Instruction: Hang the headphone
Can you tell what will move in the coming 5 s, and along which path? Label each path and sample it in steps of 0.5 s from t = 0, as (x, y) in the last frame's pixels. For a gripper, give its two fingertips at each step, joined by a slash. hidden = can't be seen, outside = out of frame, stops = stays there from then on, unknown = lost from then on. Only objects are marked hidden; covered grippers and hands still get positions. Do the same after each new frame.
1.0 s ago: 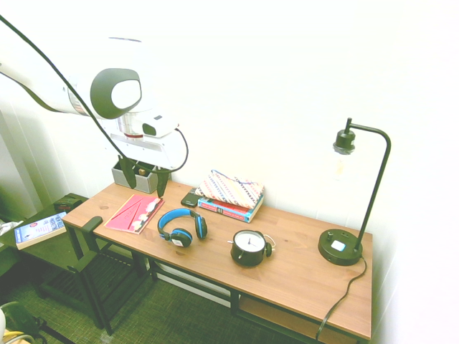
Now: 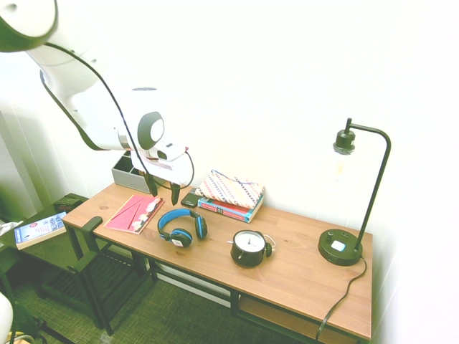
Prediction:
blue and black headphones: (183, 228) (183, 228) (183, 228) (183, 227) (181, 222) (161, 225) (125, 240) (89, 254) (80, 265) (84, 272) (89, 280)
gripper: (175, 202)/(157, 194) (179, 216)/(163, 208) (177, 220)/(164, 213) (173, 219)/(167, 215) (167, 216)/(167, 216) (135, 189)/(135, 188) (67, 216)/(66, 216) (51, 243)/(50, 243) (54, 253)/(54, 253) (62, 256)/(61, 256) (66, 255)/(62, 255)

